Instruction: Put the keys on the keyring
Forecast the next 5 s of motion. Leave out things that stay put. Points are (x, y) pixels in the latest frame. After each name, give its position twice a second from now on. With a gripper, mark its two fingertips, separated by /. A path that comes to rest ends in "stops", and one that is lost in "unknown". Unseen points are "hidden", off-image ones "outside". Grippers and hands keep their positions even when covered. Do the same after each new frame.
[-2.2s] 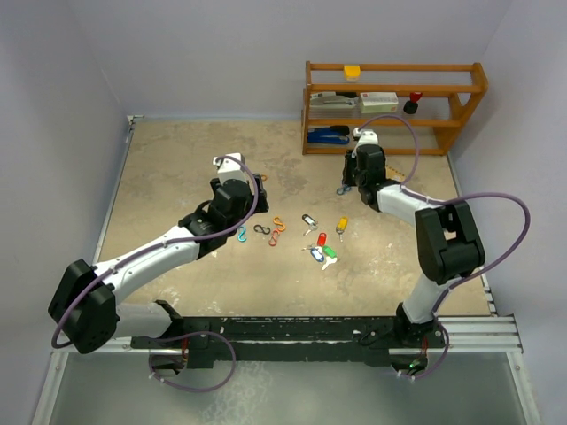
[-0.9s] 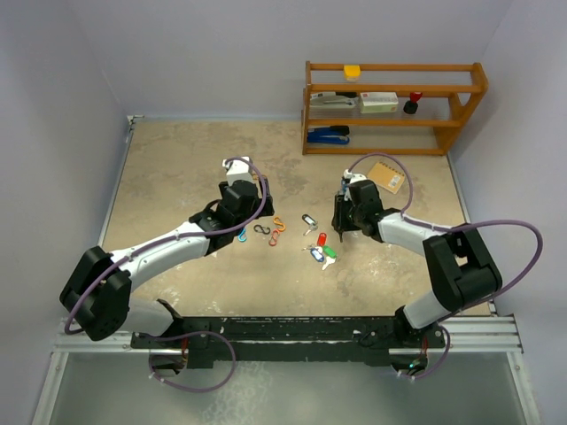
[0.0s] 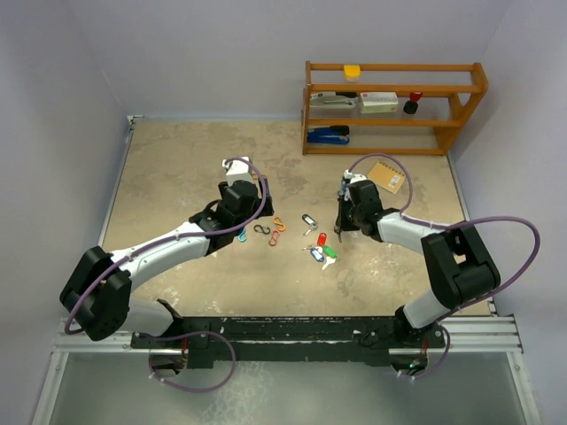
key with yellow tag: (340, 228) (339, 227) (341, 219) stops
robot's left gripper: (245, 200)/(270, 198) (245, 200)/(269, 198) (244, 199)/(268, 197) (235, 200)/(258, 197) (235, 202)/(258, 199) (238, 202)/(260, 198) (245, 191)/(266, 186) (254, 180)/(274, 175) (259, 174)/(278, 169) (258, 173)/(278, 168) (258, 175)/(276, 172)
robot's right gripper: (336, 222)/(339, 222) (339, 220)/(339, 220) (343, 210)/(343, 210) stops

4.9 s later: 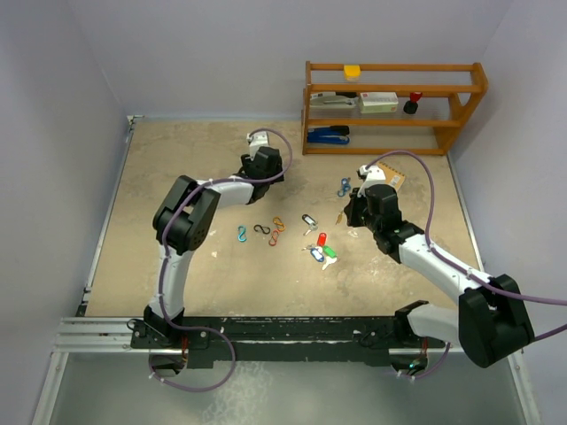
key with yellow tag: (342, 215) (342, 215) (342, 215) (342, 215) (341, 217) (336, 220) (334, 221) (331, 219) stops
orange S-shaped carabiner: hidden hidden hidden hidden hidden (313, 205) (318, 211) (322, 211) stops
robot's left gripper: (258, 175)/(277, 172) (258, 175)/(273, 173) (258, 175)/(265, 174) (261, 174)/(262, 174) (277, 191)/(278, 191) (307, 205)/(309, 205) (316, 214)/(318, 214) (321, 213)/(322, 213) stops
robot's right gripper: (345, 208)/(345, 208) (345, 208)/(345, 208) (345, 208)/(345, 208) (345, 208)/(345, 208) (343, 211)/(343, 211) (337, 215)/(337, 215) (335, 214)/(335, 214) (332, 212)/(332, 212) stops

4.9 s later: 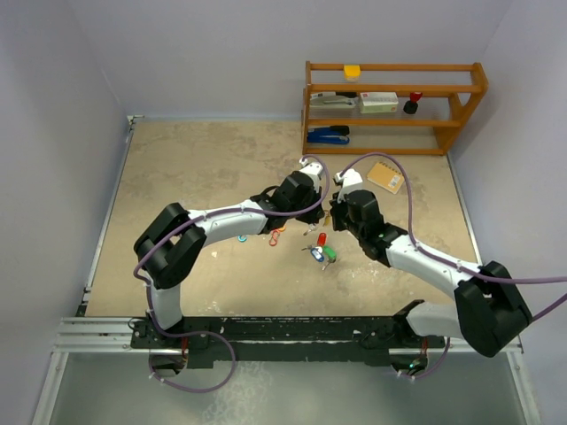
key with yellow tag: (329, 216) (327, 216) (329, 216) (331, 214) (334, 212) (335, 210) (329, 205) (323, 200) (320, 196) stops
orange S-shaped carabiner: (324, 212) (325, 210) (325, 211) (328, 210) (331, 209) (333, 208) (323, 203) (314, 198) (308, 194) stops
robot's left gripper: (322, 214)/(324, 215) (323, 213)/(324, 213) (323, 214)/(324, 215) (323, 215)/(325, 215) (317, 213)/(333, 218) (291, 202)/(313, 204) (256, 197)/(281, 195) (250, 203)/(276, 200) (249, 205)/(274, 203) (251, 217)/(272, 216) (250, 220)/(271, 219)
robot's right gripper: (331, 210)/(331, 210) (330, 210)/(330, 210) (332, 209)/(332, 209) (333, 208)/(333, 208) (336, 206)/(336, 206) (337, 205)/(337, 205) (323, 196)/(323, 196) (313, 183)/(318, 181) (312, 185)/(328, 181) (322, 210)/(339, 207) (321, 212)/(338, 209)

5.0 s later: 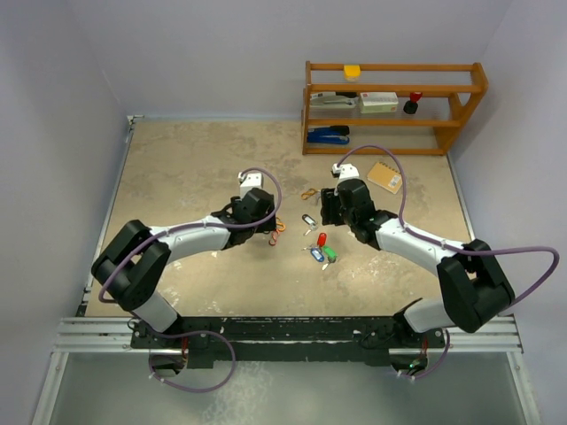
robot's left gripper: (250, 220)/(271, 219) (255, 231)/(279, 229) (259, 233)/(283, 232) (259, 230)/(283, 227) (258, 225)/(281, 221) (259, 222)/(283, 219) (252, 224)/(273, 222) (253, 224)/(269, 223) (254, 222)/(269, 223) (255, 225)/(269, 226) (259, 224)/(268, 225)

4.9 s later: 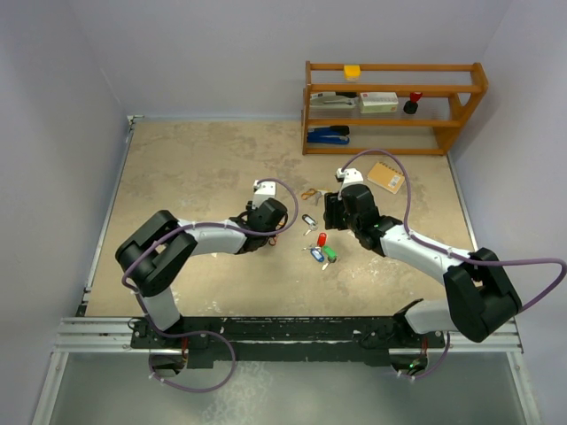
robot's right gripper: (324, 215)/(341, 213) (324, 215)/(341, 213) (325, 215)/(341, 212) (326, 215)/(342, 212) (326, 215)/(342, 212) (326, 215)/(342, 212) (326, 215)/(342, 212) (323, 219)/(339, 216) (315, 221)/(331, 218) (309, 223)/(324, 219) (303, 225)/(317, 221)

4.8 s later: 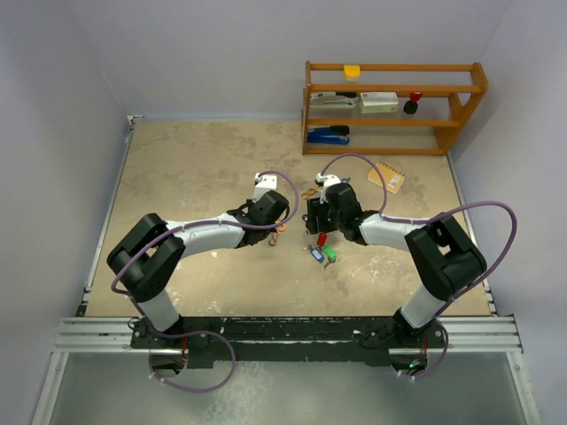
key with black tag: (308, 223) (301, 227) (295, 233) (294, 235) (294, 235) (296, 233) (300, 234) (298, 239) (296, 239) (295, 236) (293, 232)
robot's left gripper: (263, 220)/(265, 220) (260, 218)/(262, 218) (257, 217)/(259, 217) (256, 218)/(258, 218) (255, 218)/(256, 218) (254, 218)/(256, 218) (256, 218)/(258, 218) (269, 217)/(270, 217) (273, 215)/(275, 215) (277, 216)/(278, 216) (280, 219)/(281, 219)
robot's right gripper: (306, 224)/(321, 220) (296, 228)/(310, 224) (292, 231)/(305, 227) (294, 229)/(304, 226) (296, 228)/(302, 226) (299, 227)/(301, 226) (302, 222)/(302, 222) (294, 232)/(294, 232) (291, 233)/(291, 233) (290, 230)/(290, 230) (289, 223)/(289, 223)

